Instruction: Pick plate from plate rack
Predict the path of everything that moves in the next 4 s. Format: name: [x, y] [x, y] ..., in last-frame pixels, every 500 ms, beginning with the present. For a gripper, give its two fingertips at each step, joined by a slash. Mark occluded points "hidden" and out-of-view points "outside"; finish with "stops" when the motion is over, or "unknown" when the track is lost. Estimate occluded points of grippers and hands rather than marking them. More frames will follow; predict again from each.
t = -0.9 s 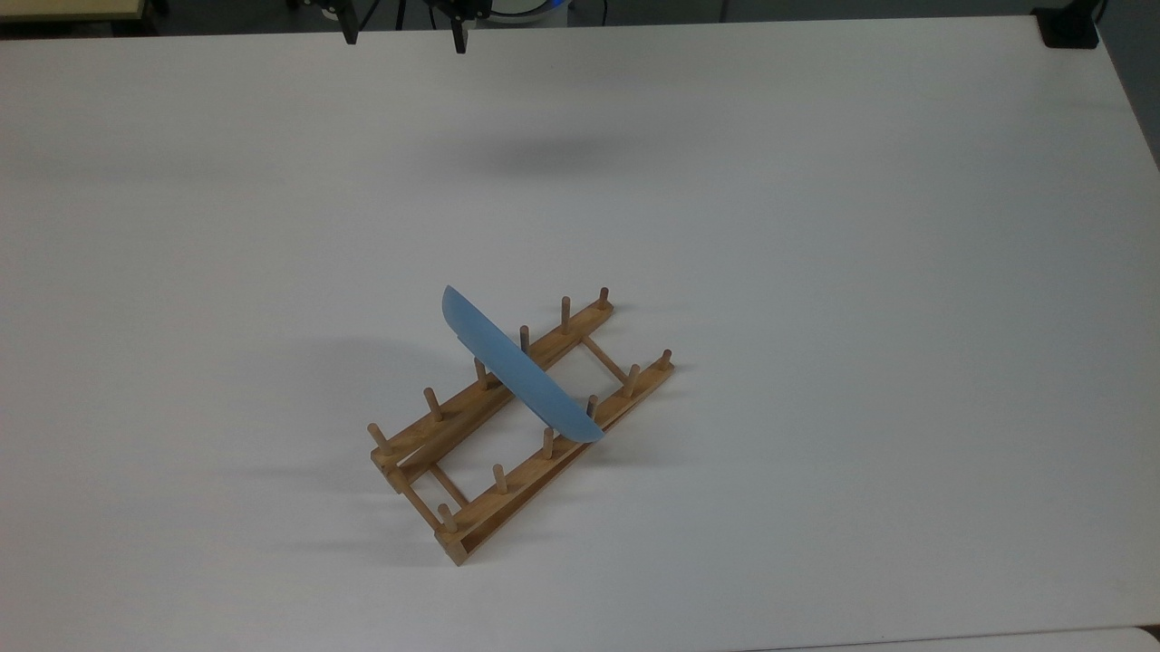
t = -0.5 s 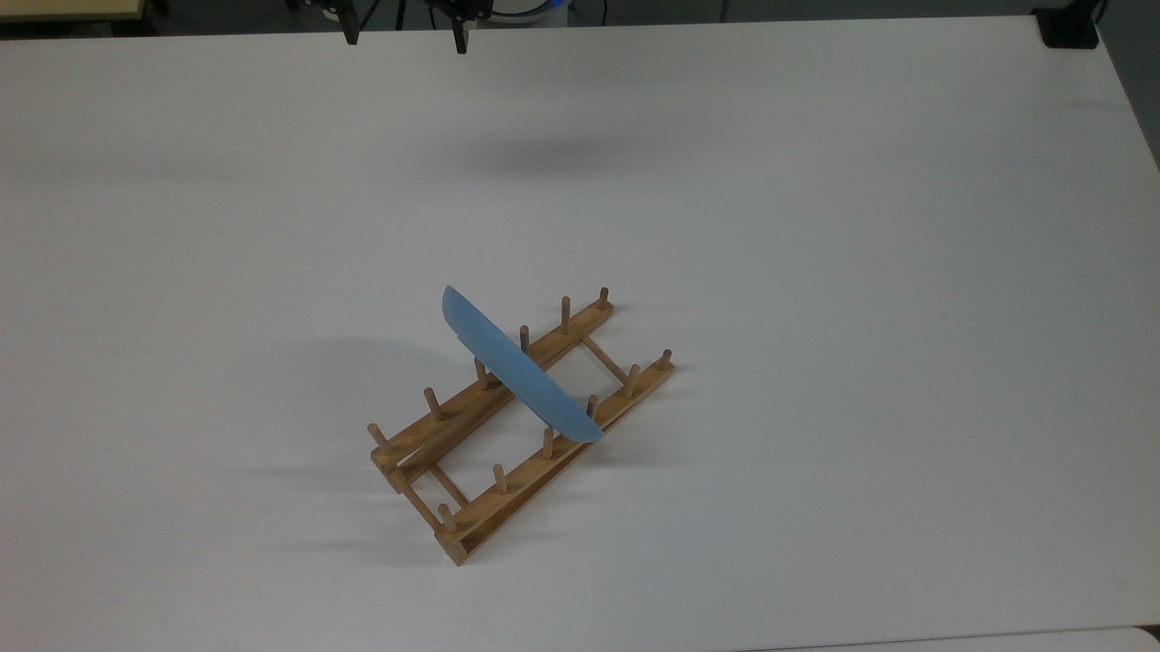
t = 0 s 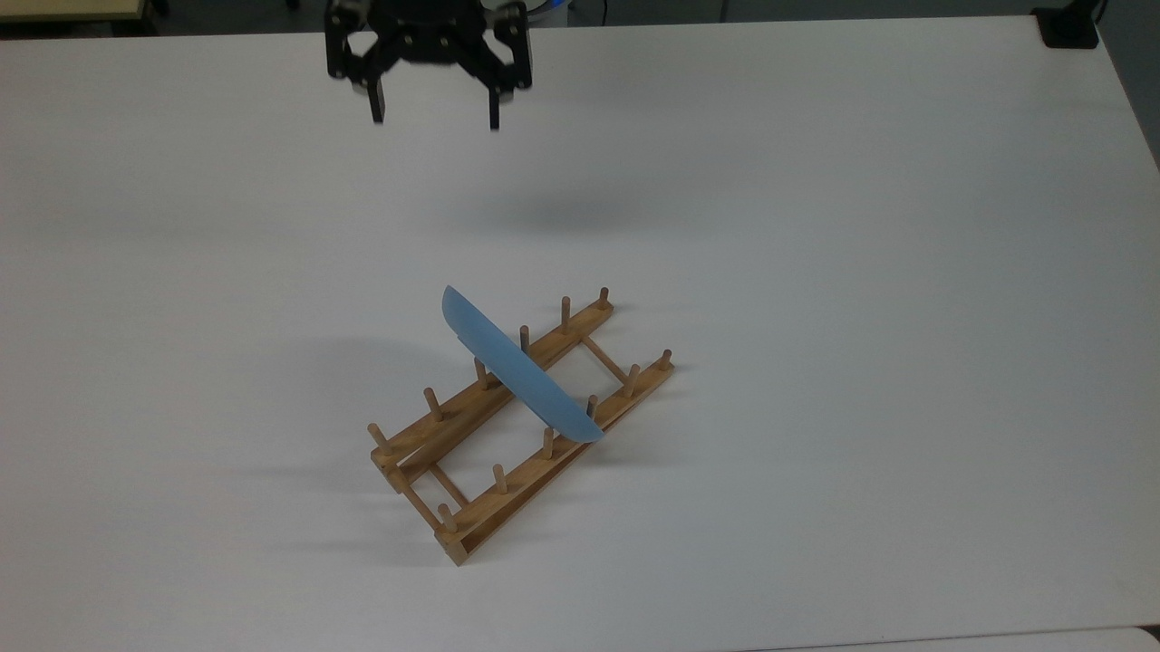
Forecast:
blue plate: [520, 368] [520, 368] [520, 370] [518, 376] [514, 365] [541, 335] [585, 259] [586, 169] [568, 162]
gripper: [383, 118]/[488, 124] [381, 244]/[471, 253] [434, 304]/[496, 311] [456, 312]/[462, 312] [423, 295]/[428, 296] [408, 265]/[413, 266] [498, 229]/[502, 229] [501, 163]/[504, 161] [494, 197]/[496, 195]

